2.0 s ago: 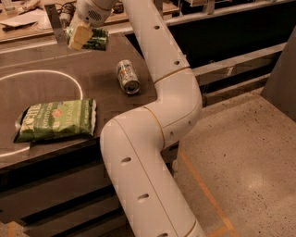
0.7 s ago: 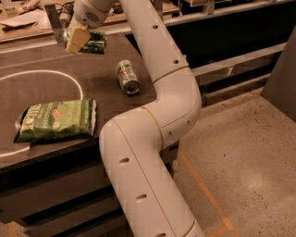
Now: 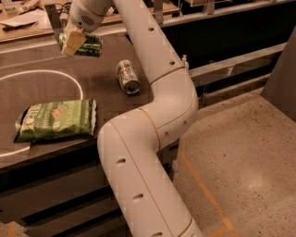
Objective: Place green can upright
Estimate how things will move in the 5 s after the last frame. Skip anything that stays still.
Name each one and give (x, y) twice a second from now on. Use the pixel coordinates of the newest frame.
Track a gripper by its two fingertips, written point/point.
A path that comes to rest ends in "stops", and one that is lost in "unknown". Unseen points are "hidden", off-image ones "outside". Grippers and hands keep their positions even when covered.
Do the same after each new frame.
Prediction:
green soda can: (80, 45) (80, 46) (80, 49) (80, 51) (80, 52) (80, 52) (79, 51) (78, 51) (78, 50) (78, 53) (80, 56)
robot gripper with yellow fingers: (66, 54)/(69, 38) (66, 56)/(69, 39) (66, 57)/(69, 41) (65, 60)/(69, 43) (65, 61)/(68, 44) (65, 60)/(68, 44) (64, 59)/(68, 43) (63, 58)/(67, 42) (62, 56)/(66, 40) (63, 62)/(67, 45) (66, 66)/(68, 50)

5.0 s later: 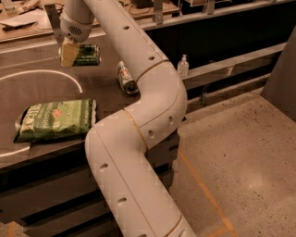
green soda can: (80, 56) (82, 58) (84, 59) (85, 61) (86, 62) (90, 60) (98, 55) (106, 49) (111, 47) (112, 57) (112, 56)
robot gripper with yellow fingers: (66, 66)/(68, 50) (68, 69)/(70, 52) (71, 71)/(71, 54) (73, 73)/(72, 56) (75, 75)/(74, 57) (81, 73)/(78, 57) (89, 69)/(86, 52) (93, 63)/(93, 45) (95, 60)/(98, 42) (96, 69)/(99, 49) (96, 67)/(100, 47)

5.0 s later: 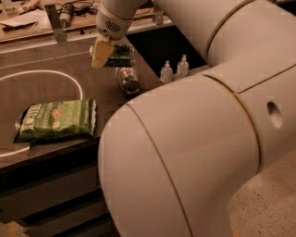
green soda can: (112, 56) (116, 54) (119, 53) (123, 52) (125, 50) (131, 52) (137, 54) (143, 58) (145, 60) (146, 61) (151, 62)
robot gripper with yellow fingers: (96, 67)/(100, 47) (98, 64)/(102, 44) (100, 61)/(105, 42) (103, 57)/(108, 38) (105, 54)/(111, 35) (112, 54)/(118, 34) (118, 56)/(123, 37) (125, 59)/(129, 40) (127, 60)/(131, 42) (129, 59)/(134, 42) (135, 59)/(141, 42)

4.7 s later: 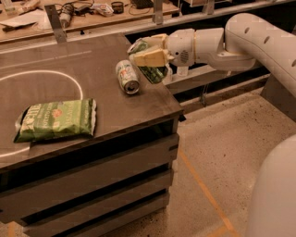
green soda can: (148, 62) (153, 62) (153, 65) (150, 70) (149, 75) (150, 79) (151, 80) (154, 82) (158, 84) stops
robot gripper with yellow fingers: (131, 59)/(137, 42) (136, 59)/(143, 42) (138, 61)/(145, 44) (137, 66)/(143, 49) (137, 71)/(143, 54) (138, 75)/(145, 57) (140, 76)/(147, 59) (144, 88)/(155, 59) (148, 100)/(162, 59) (158, 98)/(172, 57) (169, 93)/(183, 51)

